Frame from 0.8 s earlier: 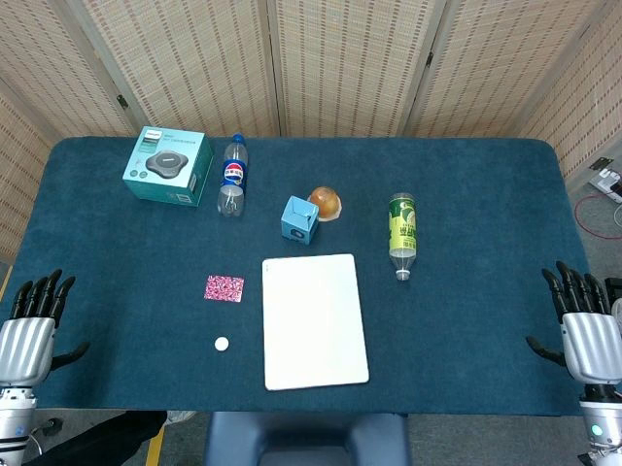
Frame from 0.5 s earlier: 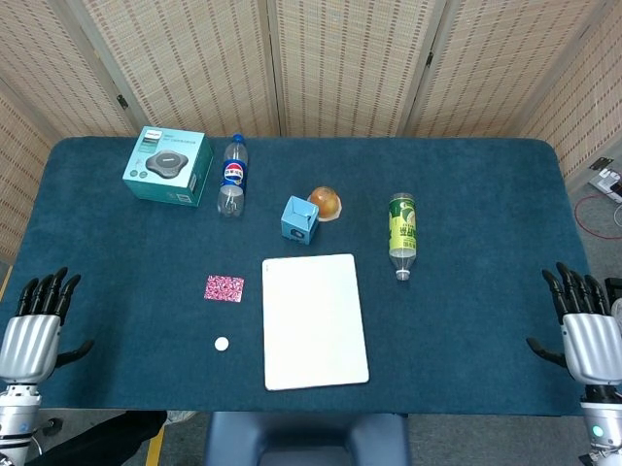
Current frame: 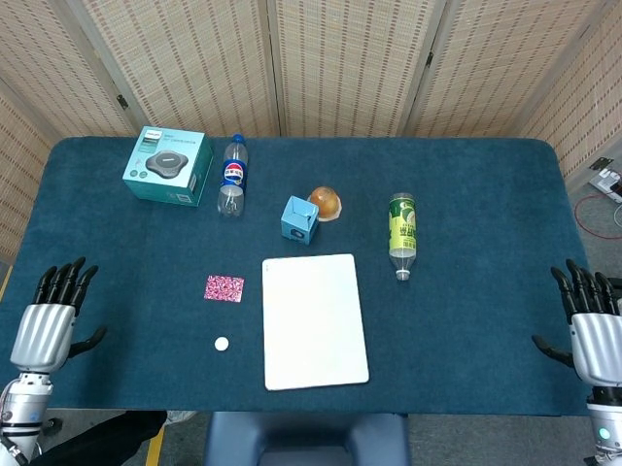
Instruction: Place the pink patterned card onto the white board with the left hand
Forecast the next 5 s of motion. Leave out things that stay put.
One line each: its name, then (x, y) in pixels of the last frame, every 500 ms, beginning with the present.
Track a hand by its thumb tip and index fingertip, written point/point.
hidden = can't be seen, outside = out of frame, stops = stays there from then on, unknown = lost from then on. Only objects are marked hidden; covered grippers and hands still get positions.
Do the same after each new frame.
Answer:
pink patterned card: (224, 288) (224, 288) (224, 288) (224, 288) (224, 288) (224, 288) (224, 288) (229, 291) (267, 305) (296, 317) (296, 317)
left robot hand: (105, 327)/(97, 267) (159, 309)/(170, 261) (191, 304)/(203, 263) (215, 303)/(227, 268) (223, 302)/(233, 272) (224, 301)/(230, 274) (224, 301)/(229, 273) (227, 304)/(234, 275) (261, 317)/(277, 283) (281, 327)/(305, 290) (246, 336)/(265, 305)
right robot hand: (533, 337)/(552, 268) (535, 335)/(555, 267) (537, 334)/(557, 266) (542, 335)/(564, 266) (545, 336)/(569, 267) (547, 336)/(570, 268) (547, 337)/(570, 269) (546, 337)/(570, 269) (553, 339)/(580, 271) (558, 340)/(587, 272) (549, 339)/(575, 270)

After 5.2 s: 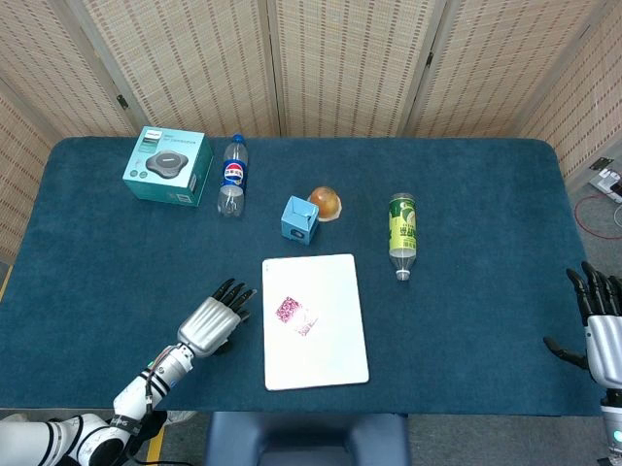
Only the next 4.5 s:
small white disc: hidden (222, 344) (222, 344) (224, 342) (243, 331) (285, 323) (300, 318) stops
left robot hand: (230, 343)/(249, 314) (220, 353)/(235, 326) (220, 352)/(233, 328) (222, 350)/(235, 327) (239, 340)/(254, 319) (282, 333)/(299, 310) (298, 327)/(315, 303) (295, 321)/(320, 281) (209, 282)/(214, 237) (125, 316)/(123, 273)
right robot hand: (543, 338)/(568, 270) (540, 338)/(563, 270) (540, 339)/(563, 271) (540, 338)/(561, 270) (539, 337)/(561, 269) (544, 338)/(568, 270) (548, 339)/(573, 270) (550, 339)/(576, 271) (545, 338)/(567, 269) (535, 342)/(555, 271)

